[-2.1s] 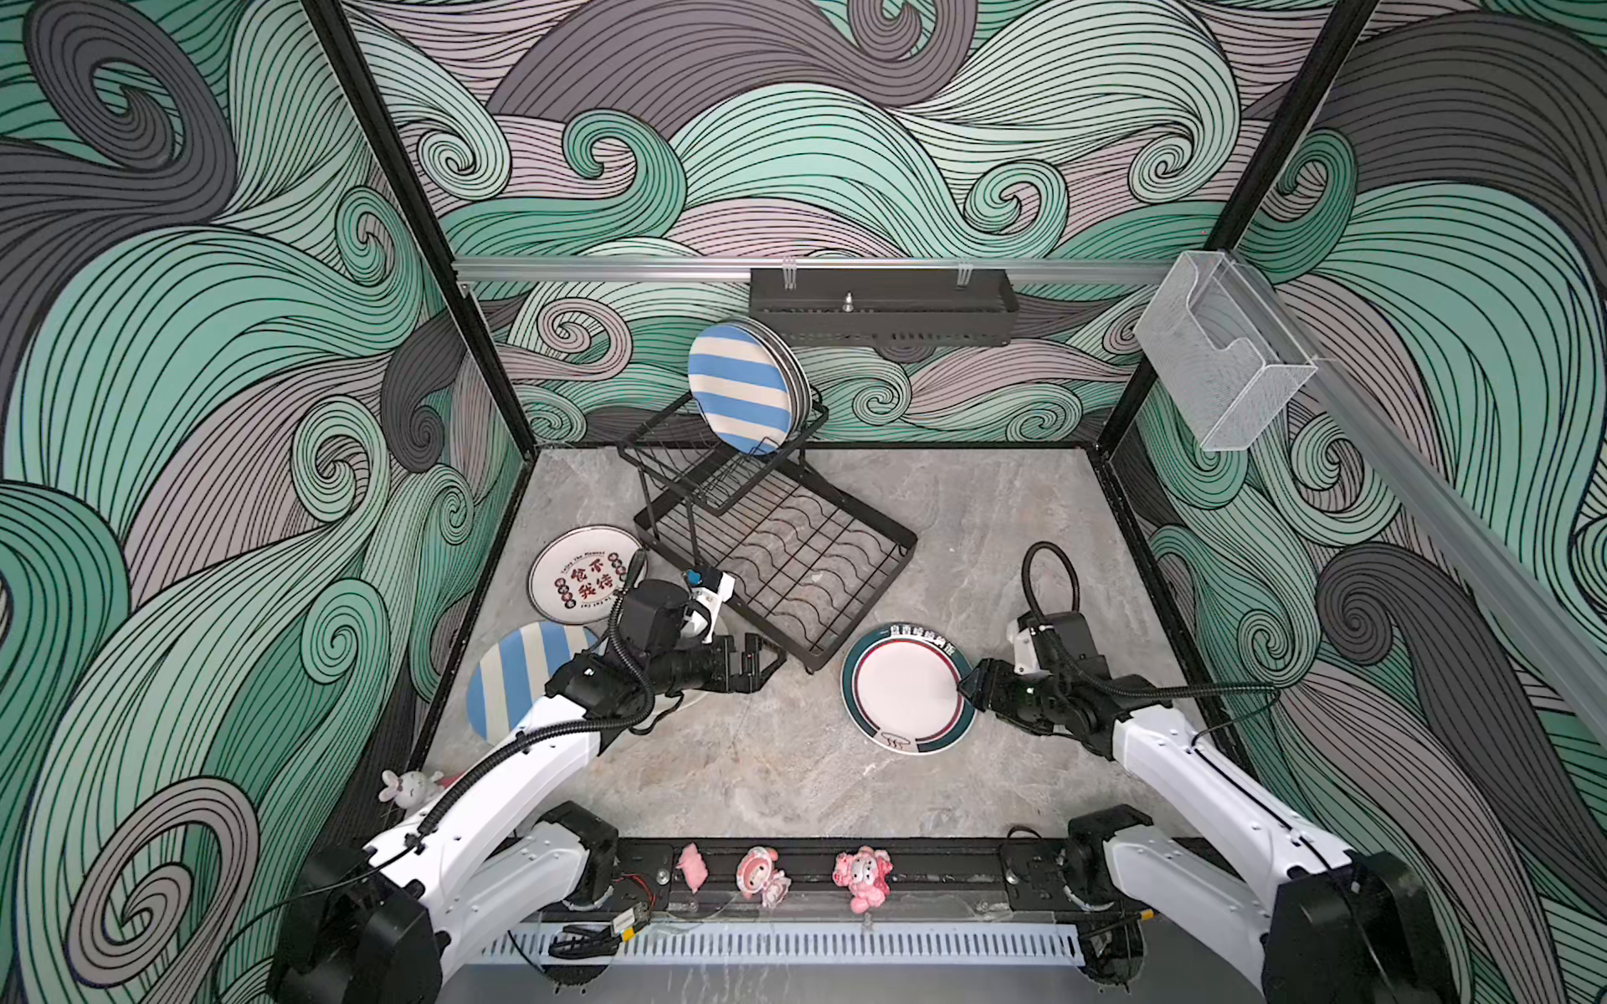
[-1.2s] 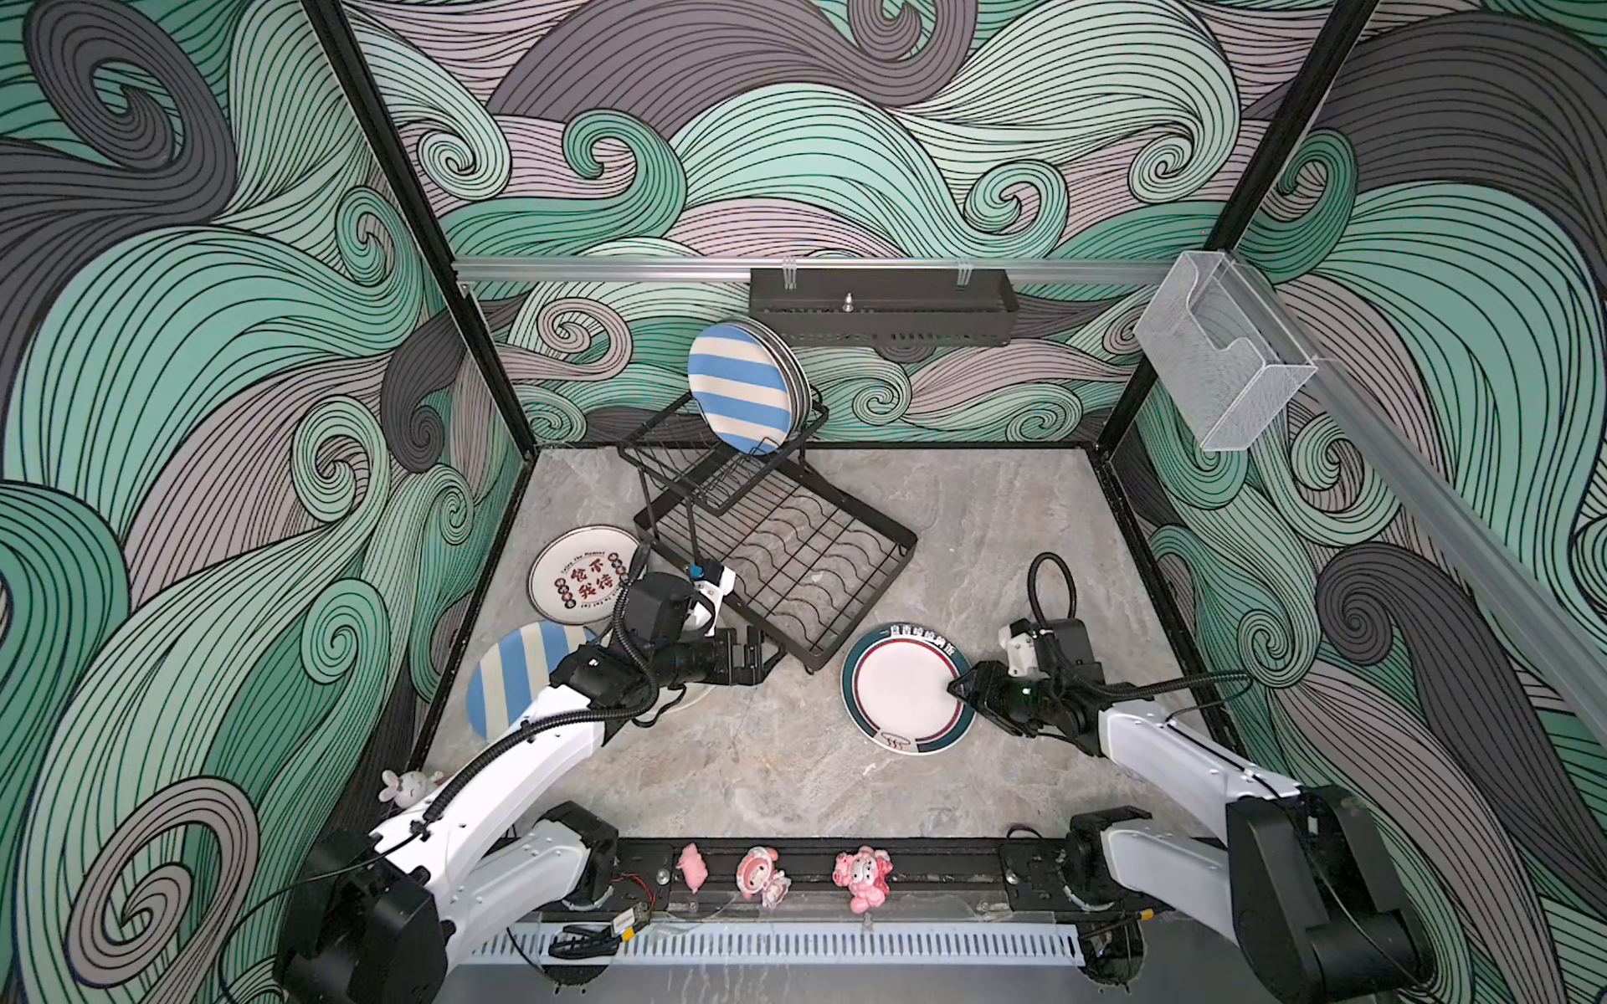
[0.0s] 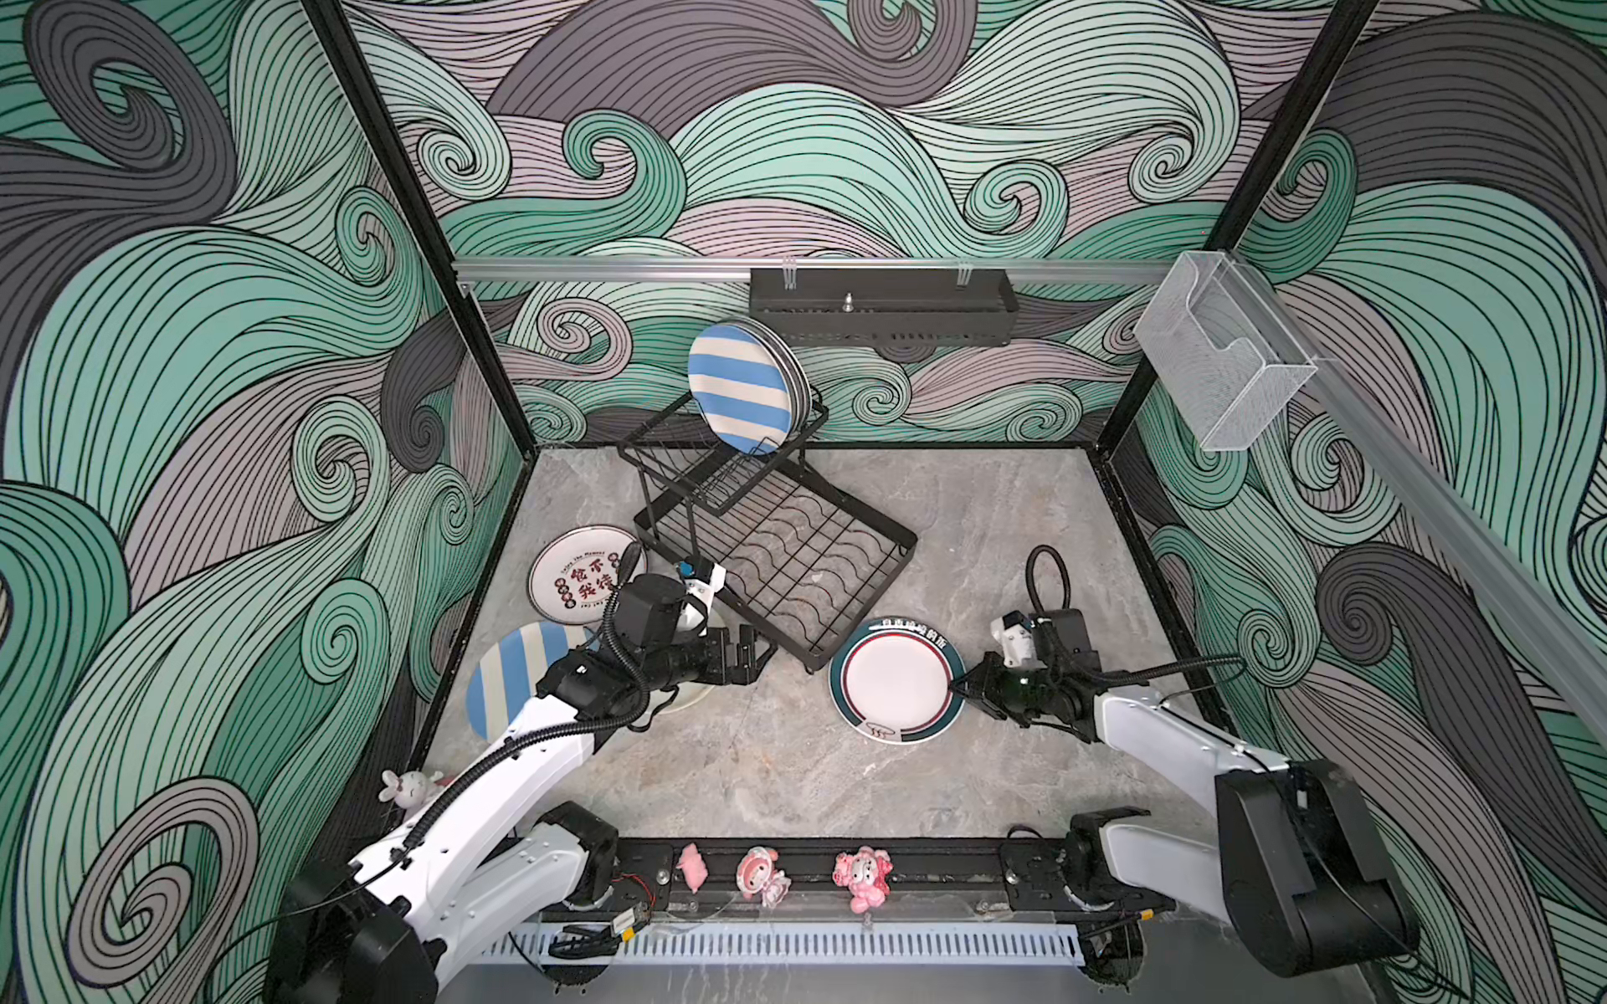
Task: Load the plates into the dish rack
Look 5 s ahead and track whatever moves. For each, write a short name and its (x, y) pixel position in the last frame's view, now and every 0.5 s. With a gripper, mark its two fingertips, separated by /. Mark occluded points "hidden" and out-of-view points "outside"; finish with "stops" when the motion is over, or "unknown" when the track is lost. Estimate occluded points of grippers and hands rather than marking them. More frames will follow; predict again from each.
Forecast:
white plate with green and red rim: (896, 680) (929, 675) (906, 589) (884, 502) (811, 413) (765, 380) (757, 376) (749, 379) (746, 377) stops
left gripper: (773, 645)/(753, 680) (763, 635)/(743, 673) (727, 611)/(709, 649) (691, 587)/(675, 625) stops
right gripper: (952, 680)/(959, 693) (987, 673)/(992, 685) (967, 582)/(973, 596) (947, 492)/(954, 507) (869, 415)/(876, 428) (811, 394)/(821, 400) (790, 397)/(803, 396) (778, 402)/(791, 399) (772, 403)/(785, 399) (763, 405)/(776, 400) (751, 406)/(763, 401)

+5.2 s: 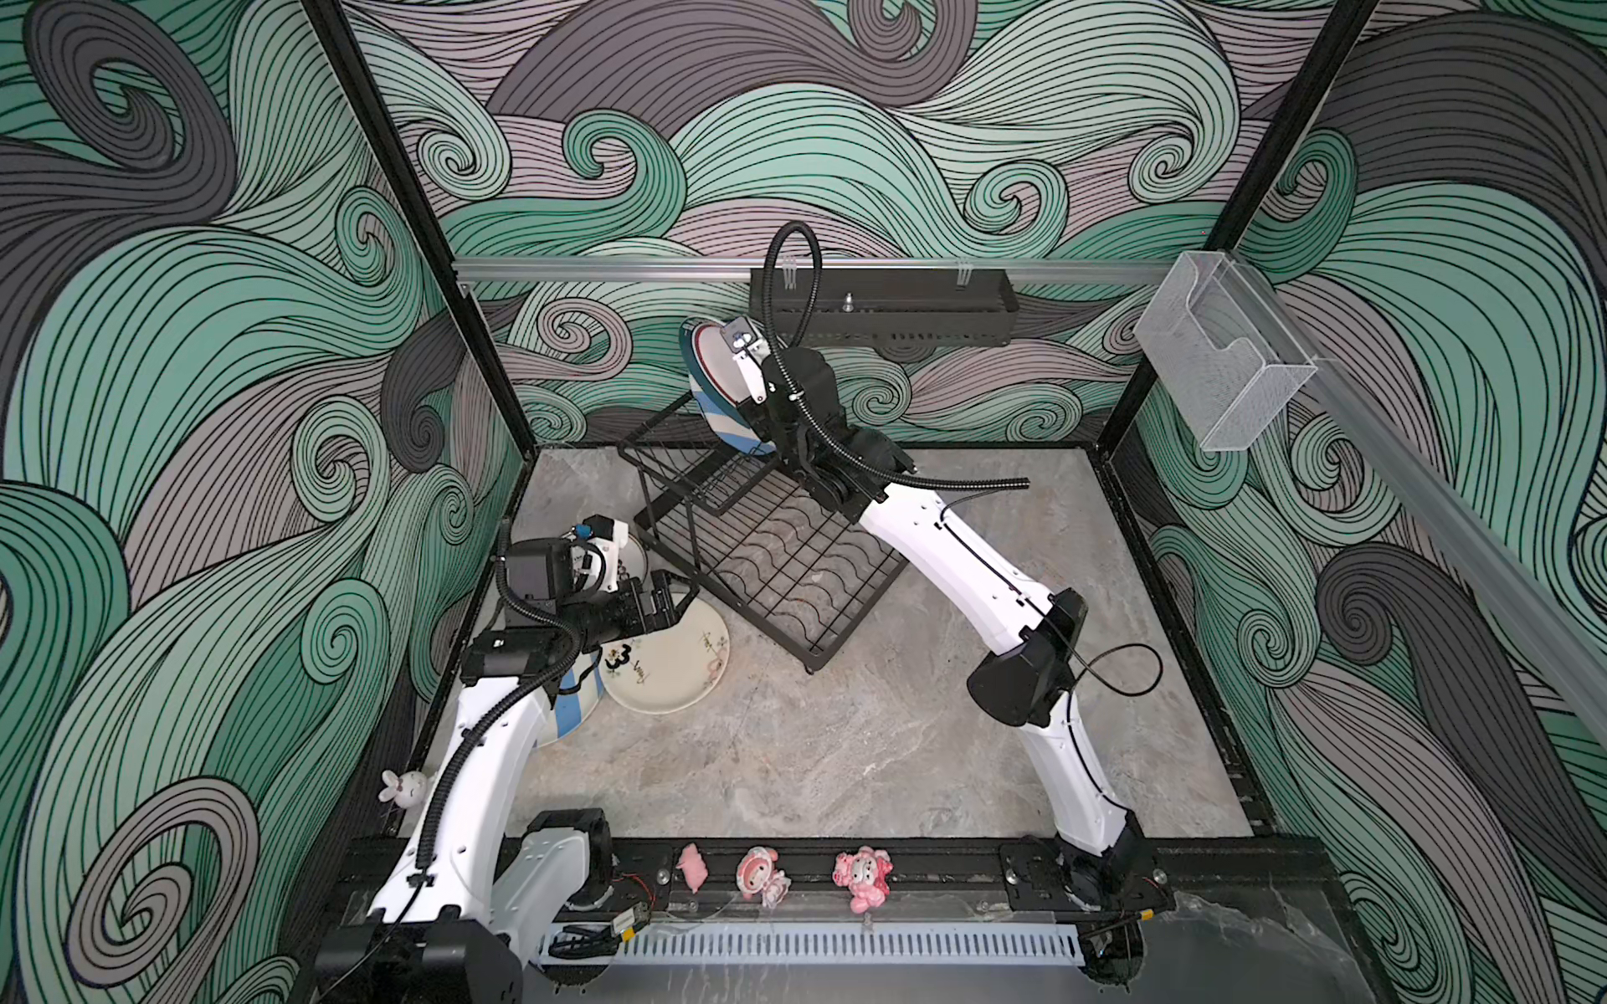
cream plate with small drawings: (665, 655) (665, 655) (665, 655) (665, 655) (665, 655) (665, 655) (665, 655) (665, 655) (665, 655) (672, 659) (706, 678)
left gripper: (698, 587)/(675, 625) (698, 587)/(675, 625) (698, 587)/(675, 625) (698, 587)/(675, 625) (695, 589)/(675, 626) (689, 595)/(673, 629) (684, 601)/(667, 632) (704, 618)/(692, 649) (730, 637)/(724, 671) (759, 659)/(757, 694) (801, 691)/(791, 726)
right gripper: (746, 407)/(758, 402) (739, 413)/(752, 408) (740, 415)/(752, 410) (736, 420)/(749, 415) (737, 421)/(751, 416) (764, 435)/(778, 439) (816, 480)/(826, 506) (846, 543)/(862, 576) (871, 609)/(895, 646) (889, 665)/(919, 704) (876, 676)/(906, 709)

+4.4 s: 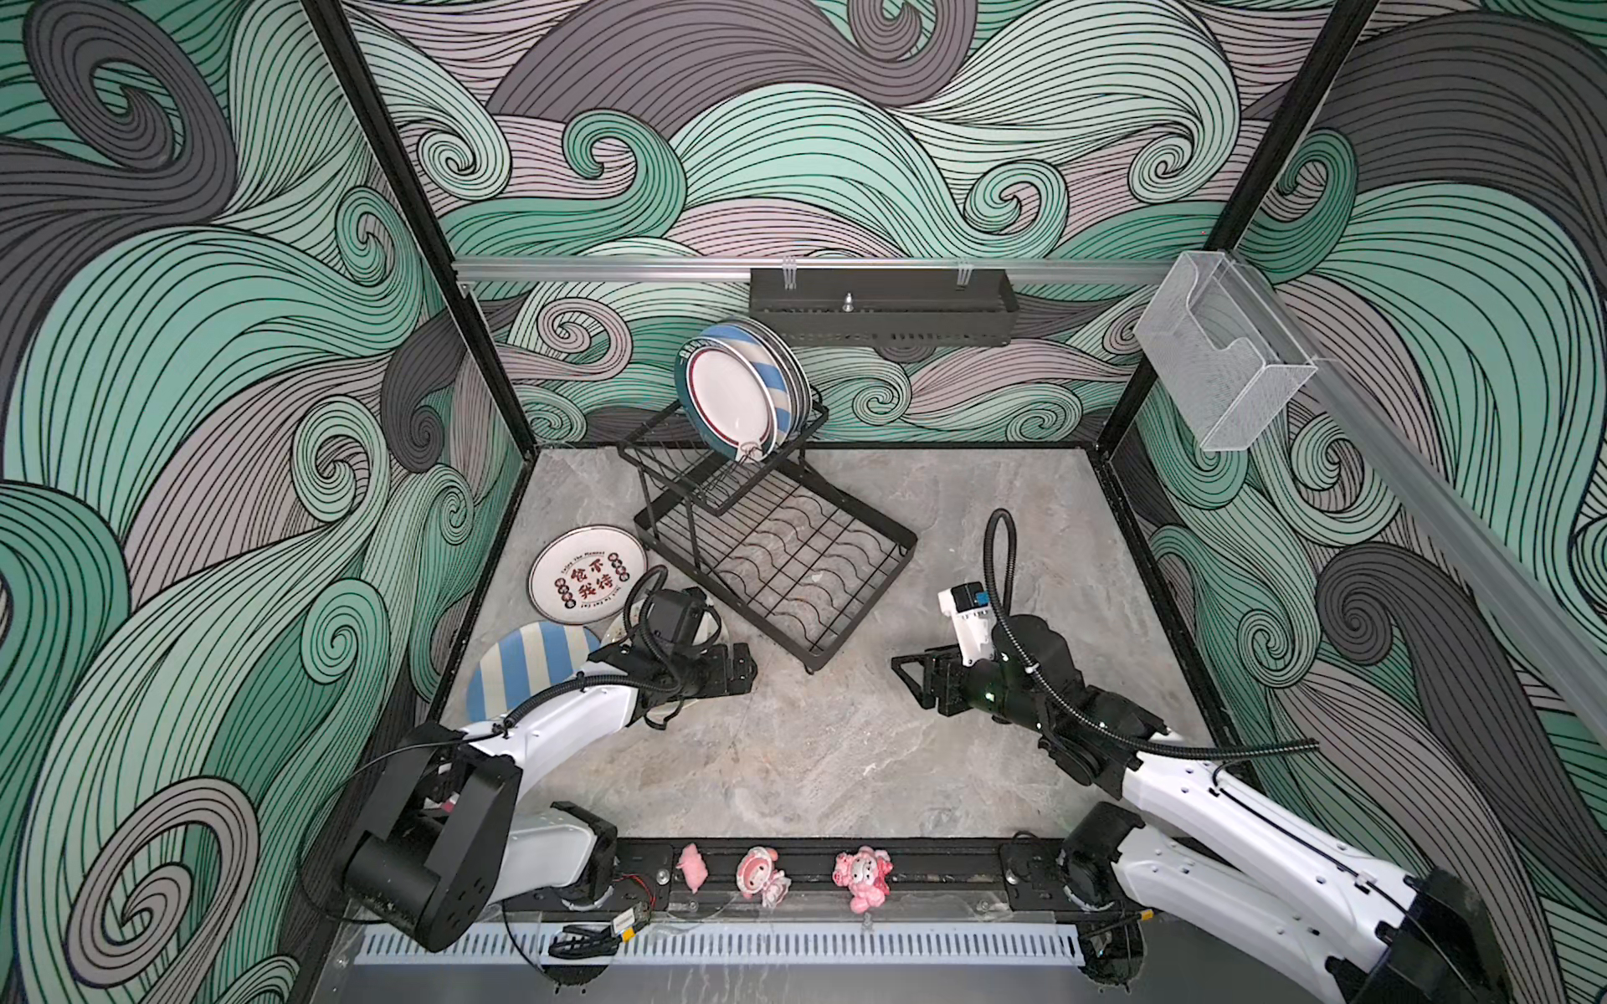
cream plate with small drawings: (665, 655) (699, 675) (731, 693) (738, 698) (738, 698) (738, 698) (743, 701) (747, 705) stops
left gripper: (751, 653)/(751, 688) (793, 685)/(784, 720) (835, 721)/(818, 755) (785, 684)/(776, 722) (734, 642)/(734, 684) (728, 640)/(728, 680) (731, 653)/(728, 690) (734, 667)/(728, 700) (736, 679)/(728, 709) stops
right gripper: (891, 663)/(921, 703) (879, 674)/(909, 708) (862, 690)/(894, 717) (845, 702)/(878, 726) (834, 701)/(866, 724) (821, 695)/(851, 715) (815, 697)/(843, 717) (808, 699)/(835, 719) (803, 699)/(828, 719) (800, 696)/(822, 712) (796, 698)/(815, 710)

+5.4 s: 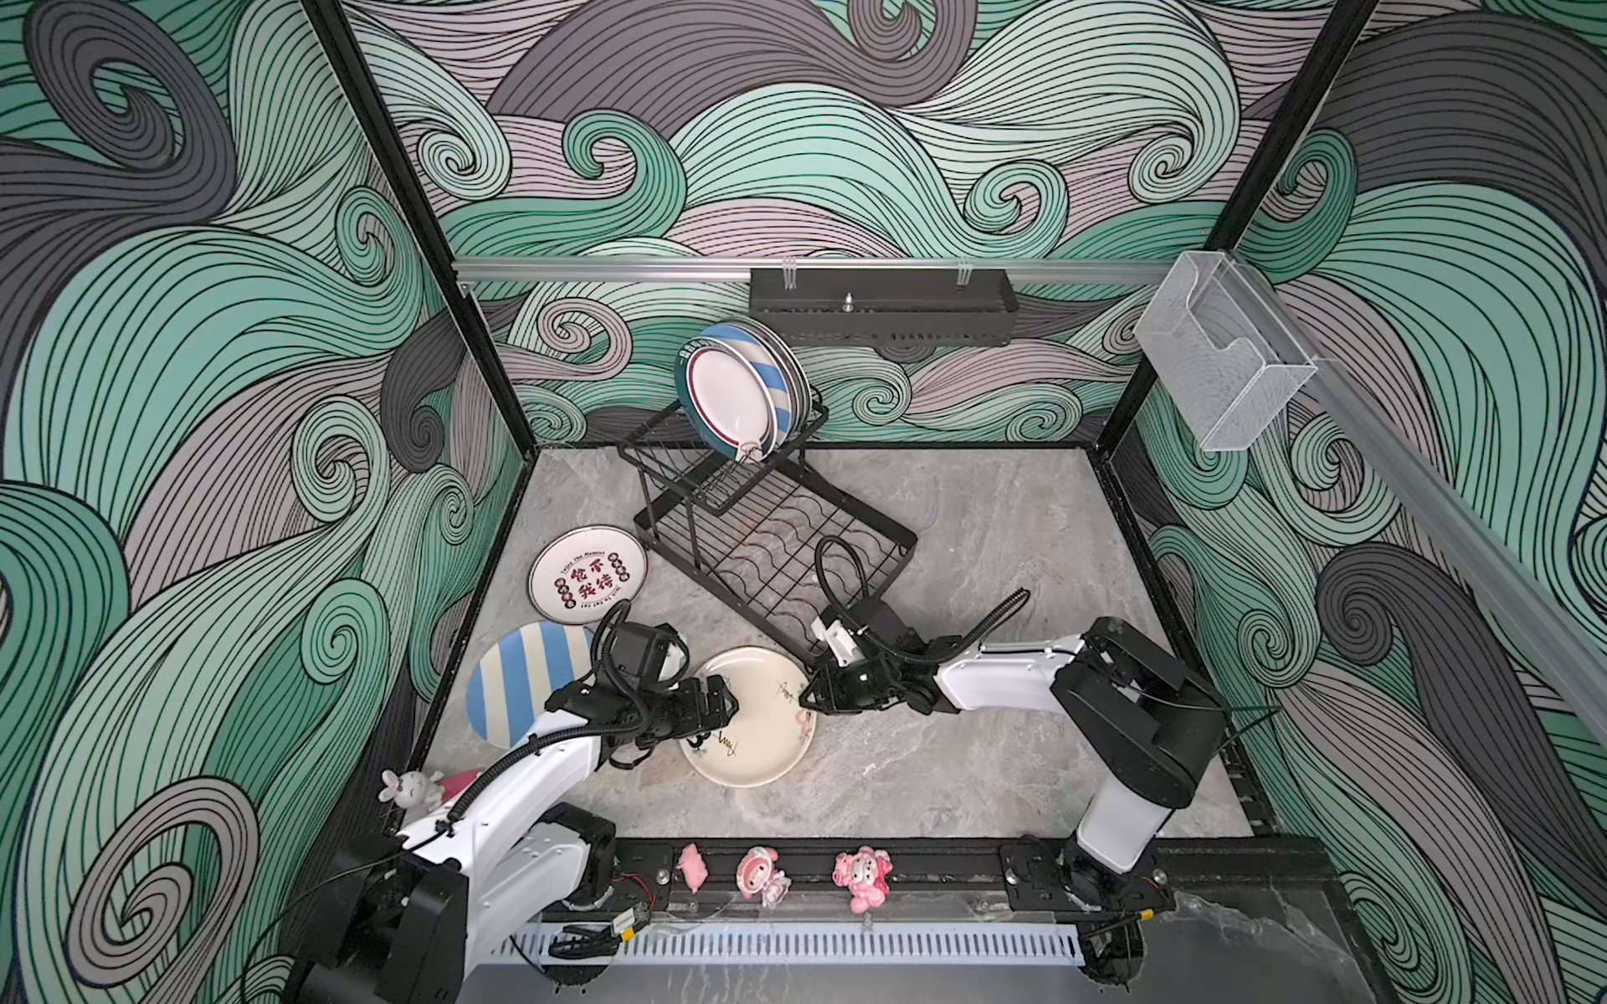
cream plate with small drawings: (748, 715) (746, 722) (761, 723) (801, 665) (808, 555) (782, 498) (756, 442) (733, 394) (721, 382) (724, 386) (724, 396)
left gripper: (733, 693)/(723, 725) (729, 691)/(719, 723) (731, 650)/(718, 683) (698, 605)/(688, 640) stops
right gripper: (799, 698)/(811, 710) (801, 702)/(813, 712) (813, 698)/(824, 710) (859, 645)/(869, 660) (869, 532)/(879, 547) (829, 486)/(840, 495) (790, 439)/(802, 443) (753, 401)/(765, 400) (730, 400)/(743, 395) (728, 406)/(740, 401) (724, 413)/(737, 408)

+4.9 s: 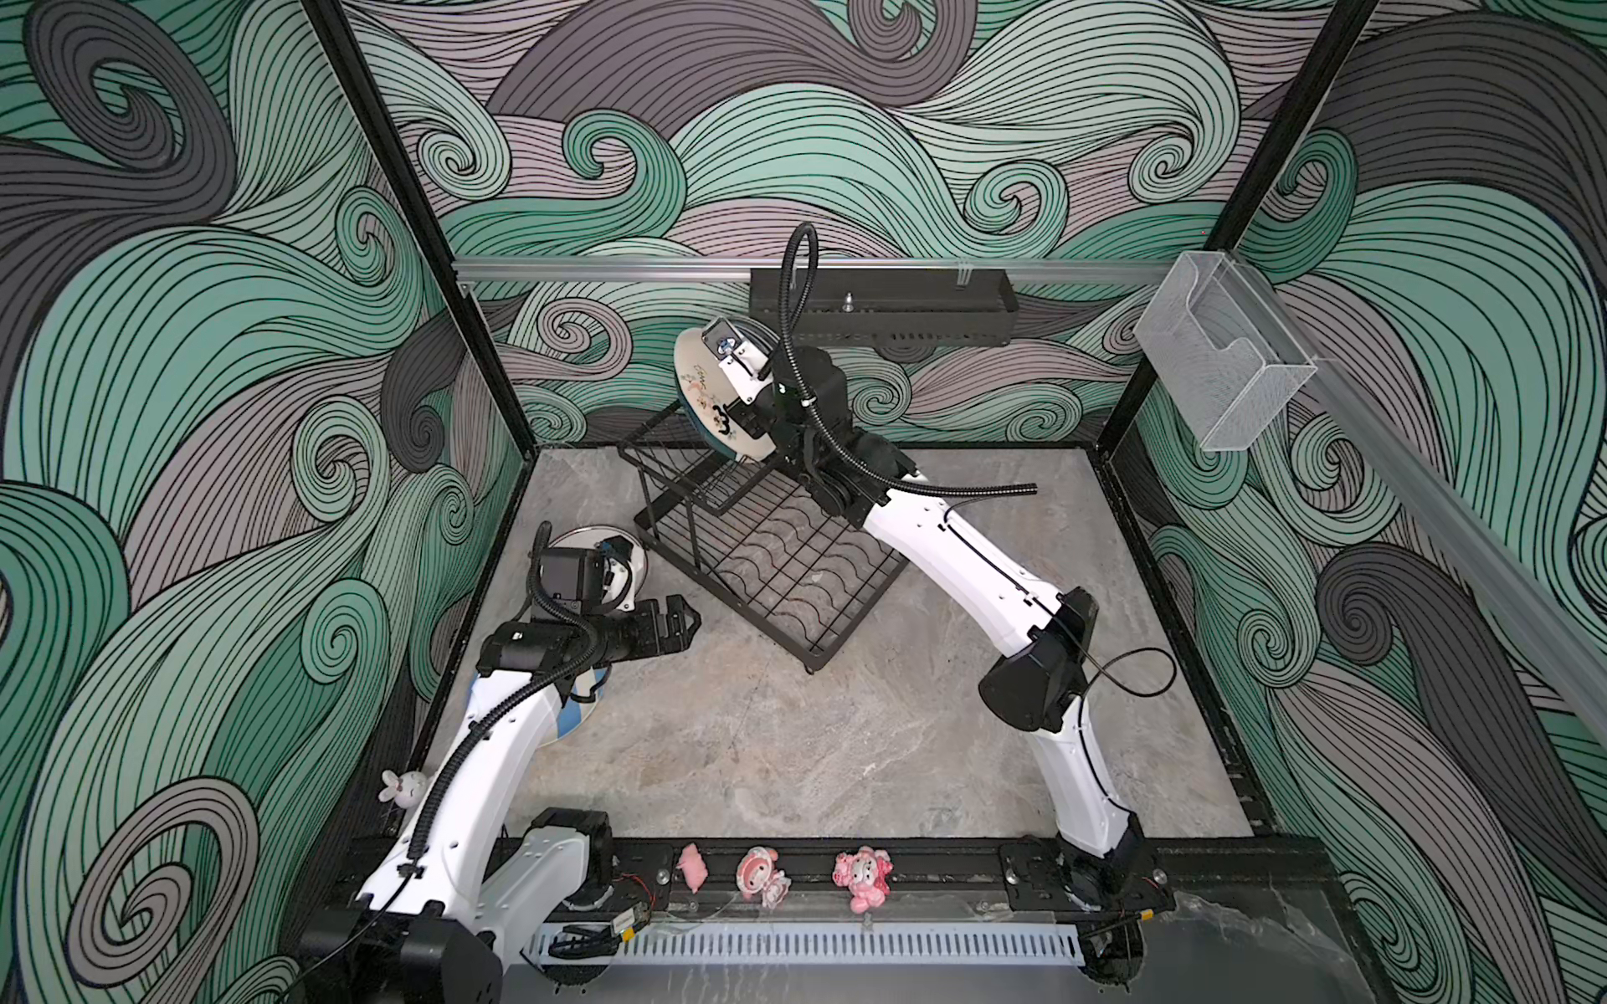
blue and white striped plate: (537, 685) (537, 685) (537, 685) (537, 685) (537, 685) (537, 685) (537, 685) (537, 685) (537, 685) (542, 691) (573, 694)
left gripper: (698, 612)/(688, 645) (698, 612)/(688, 645) (698, 612)/(688, 645) (694, 611)/(685, 645) (676, 609)/(672, 644) (664, 615)/(668, 649) (652, 621)/(663, 654) (643, 623)/(659, 655) (637, 617)/(654, 650) (641, 614)/(660, 647) (661, 624)/(679, 656)
right gripper: (726, 412)/(738, 407) (717, 421)/(730, 416) (711, 427)/(725, 423) (721, 416)/(741, 418) (757, 423)/(782, 443) (788, 519)/(822, 549) (820, 615)/(862, 654) (838, 675)/(886, 720) (835, 680)/(884, 726) (835, 682)/(882, 727) (827, 679)/(872, 723)

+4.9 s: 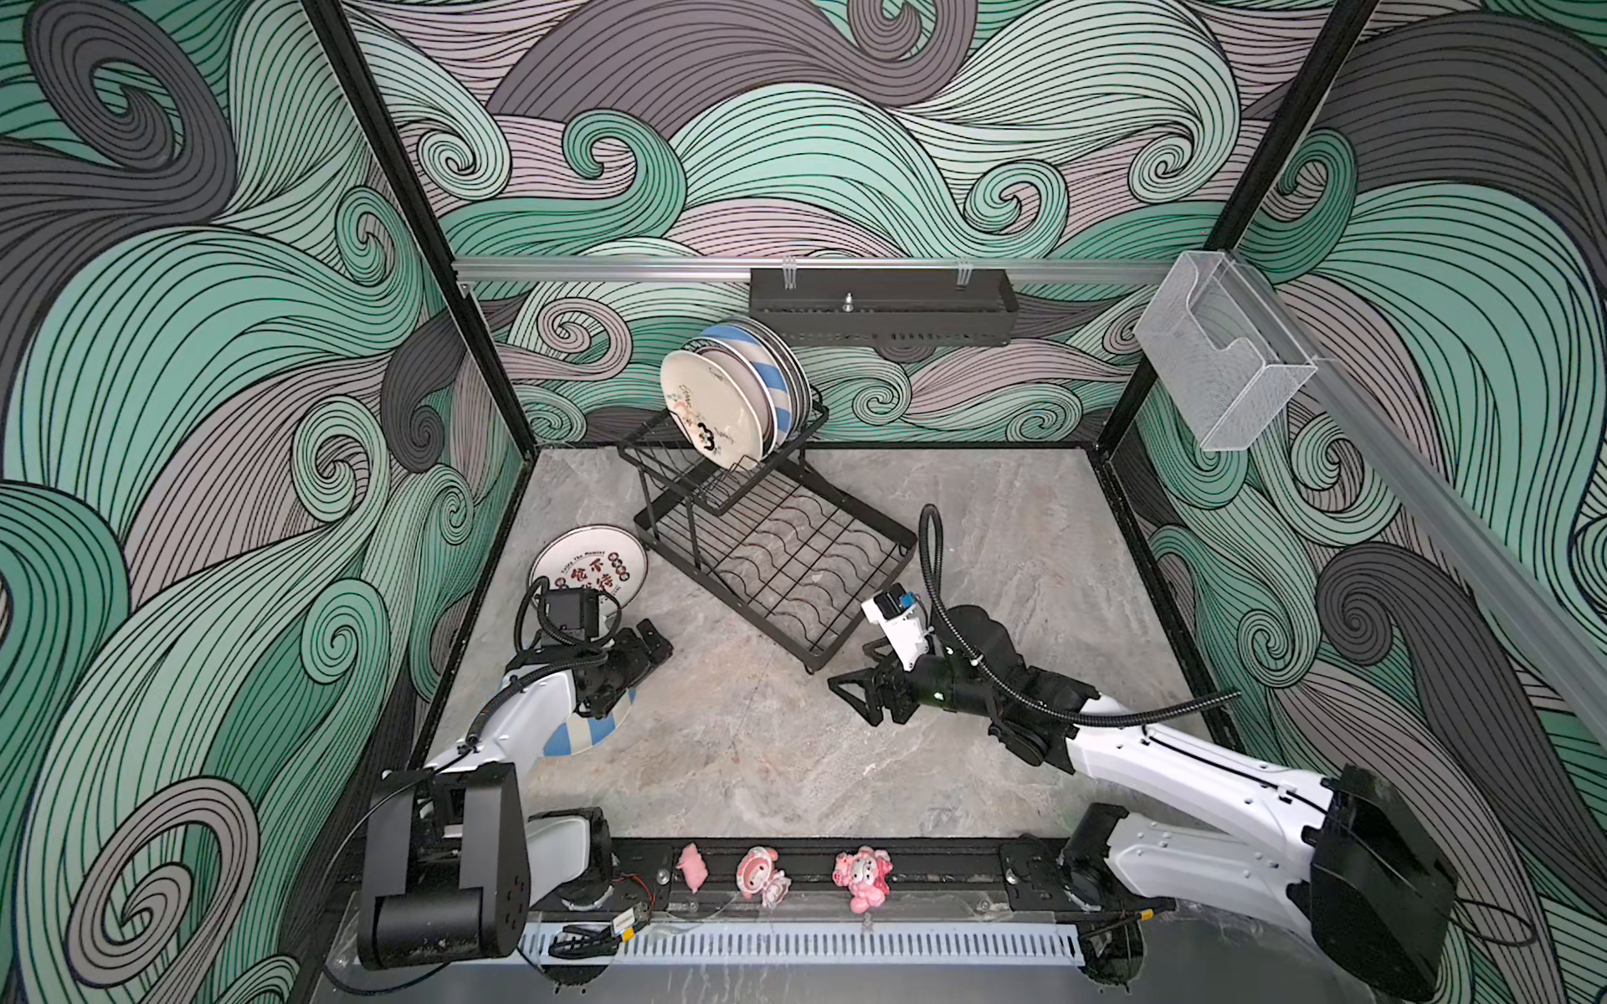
blue and white striped plate: (562, 693) (615, 698) (645, 703) (650, 703) (652, 703) (657, 703) (675, 707) (683, 708) (689, 709) (698, 713) (716, 718)
left gripper: (653, 620)/(670, 653) (693, 640)/(713, 668) (741, 658)/(758, 688) (691, 612)/(703, 650) (653, 617)/(668, 651) (626, 619)/(644, 651) (642, 612)/(661, 643) (645, 611)/(665, 642) (649, 618)/(670, 647) (655, 622)/(678, 650) (678, 633)/(698, 663)
right gripper: (829, 680)/(874, 725) (819, 673)/(864, 713) (808, 680)/(856, 715) (808, 678)/(856, 713) (799, 696)/(849, 728) (789, 711)/(841, 740) (780, 714)/(825, 735) stops

